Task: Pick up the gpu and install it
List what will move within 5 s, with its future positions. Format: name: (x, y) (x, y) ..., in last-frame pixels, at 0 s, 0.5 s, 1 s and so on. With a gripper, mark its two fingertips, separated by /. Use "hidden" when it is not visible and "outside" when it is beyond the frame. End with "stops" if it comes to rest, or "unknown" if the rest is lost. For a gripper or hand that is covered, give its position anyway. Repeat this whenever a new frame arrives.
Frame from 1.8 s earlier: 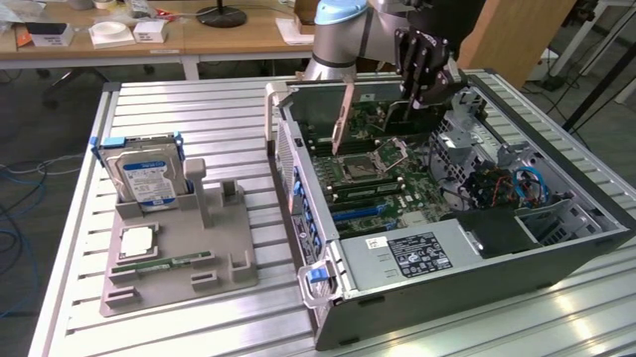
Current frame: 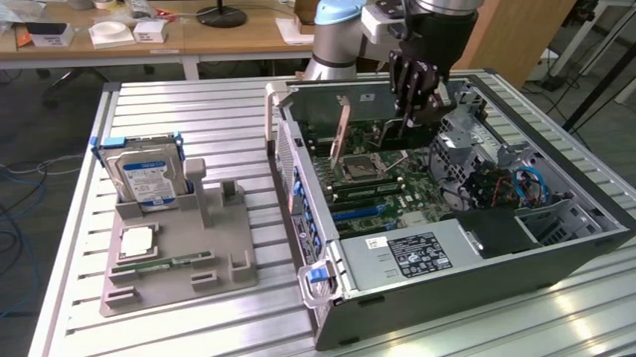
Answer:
graphics card with metal bracket: (385, 134) (383, 138) (382, 143) (381, 146) (381, 148) (380, 150) (379, 152) (378, 153) (378, 156) stops
gripper: (398, 129)/(403, 136) (396, 134)/(401, 141) (395, 138)/(399, 146) (393, 143)/(398, 150) (392, 146)/(397, 154) (392, 146)/(397, 154) (392, 146)/(397, 154) (392, 148)/(396, 155) (391, 151)/(395, 158) (390, 153)/(394, 161) (389, 156)/(393, 163)

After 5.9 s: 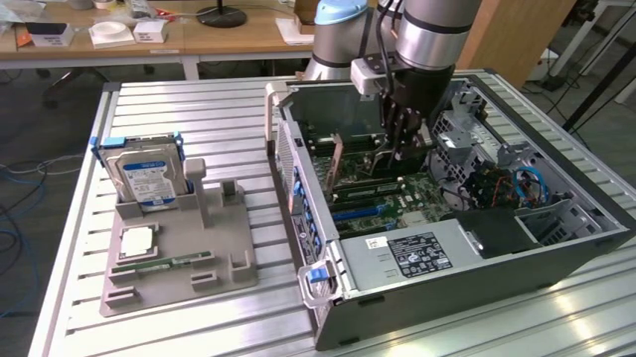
graphics card with metal bracket: (375, 164) (375, 164) (374, 164) (373, 166) (371, 171) (369, 177) (367, 183) (365, 188) (362, 193) (359, 197) (358, 198)
gripper: (388, 159)/(392, 167) (388, 160)/(392, 167) (388, 160)/(392, 167) (387, 162)/(391, 169) (387, 168)/(391, 175) (385, 174)/(389, 181) (380, 178)/(384, 186) (373, 183)/(377, 191) (369, 187)/(373, 195) (366, 191)/(369, 198) (363, 193)/(367, 200)

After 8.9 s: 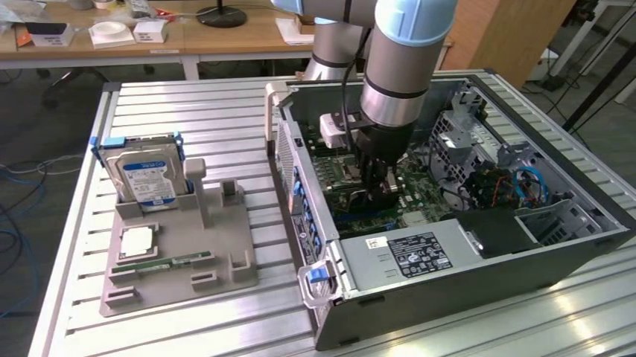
gripper: (363, 197)/(367, 204) (363, 198)/(367, 205) (363, 200)/(366, 207) (363, 201)/(366, 209) (363, 201)/(366, 209) (361, 198)/(367, 212) (360, 193)/(370, 214) (362, 185)/(373, 206) (363, 176)/(372, 194) (365, 179)/(370, 189) (367, 183)/(367, 184)

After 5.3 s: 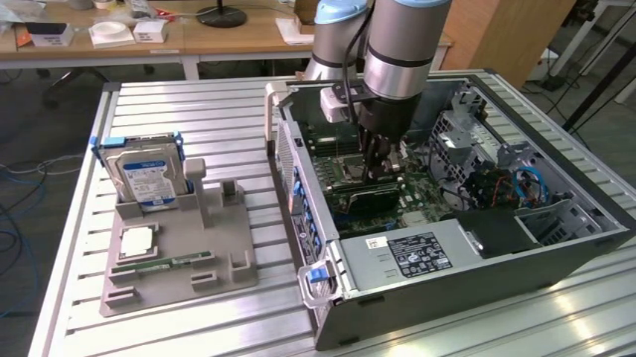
gripper: (367, 183)/(367, 184) (367, 183)/(367, 184) (367, 183)/(367, 184) (366, 184)/(366, 184) (362, 182)/(362, 182) (357, 180)/(357, 181) (350, 181)/(350, 181) (326, 183)/(326, 183) (323, 181)/(323, 181) (324, 183)/(324, 184) (320, 185)/(320, 185)

